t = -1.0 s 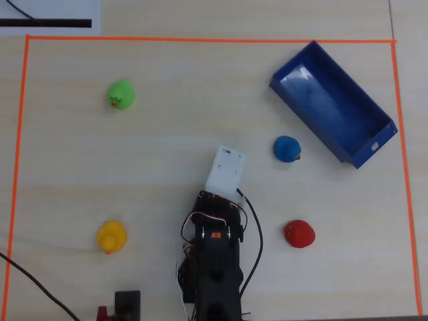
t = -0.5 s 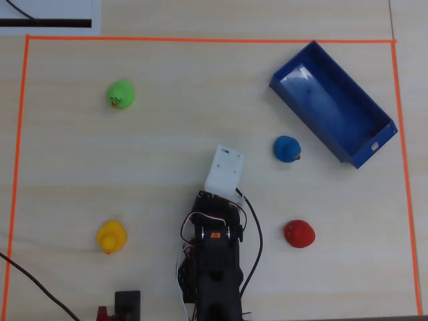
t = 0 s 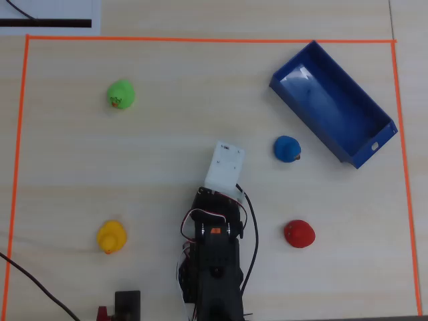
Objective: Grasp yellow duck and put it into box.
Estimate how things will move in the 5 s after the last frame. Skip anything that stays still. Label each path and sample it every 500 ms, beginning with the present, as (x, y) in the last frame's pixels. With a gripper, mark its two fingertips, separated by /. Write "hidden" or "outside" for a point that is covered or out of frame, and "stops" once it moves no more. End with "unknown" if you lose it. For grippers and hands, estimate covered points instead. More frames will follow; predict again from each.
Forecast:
gripper: (213, 192)/(213, 192) (207, 156)/(203, 156) (164, 181)/(155, 183) (137, 195)/(105, 210) (127, 171)/(91, 185) (132, 171)/(98, 182) (136, 188)/(104, 199) (134, 201)/(102, 212) (131, 210)/(99, 222) (131, 218)/(100, 231) (136, 225)/(107, 238)

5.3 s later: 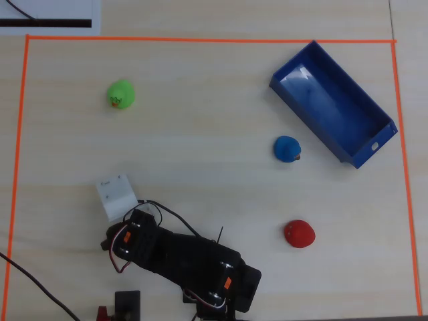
yellow rubber duck: hidden (120, 229) (138, 198) (183, 144) (249, 99) (297, 90) (334, 83) (324, 83) (316, 84) stops
gripper: (138, 230)/(109, 243) (134, 234)/(121, 240) (139, 219)/(134, 220) (185, 149)/(180, 148) (251, 101)/(248, 99) (305, 82)/(302, 79) (337, 94)/(334, 91) (340, 100)/(321, 80) (281, 115)/(277, 111) (220, 183)/(220, 183) (217, 197)/(217, 197)

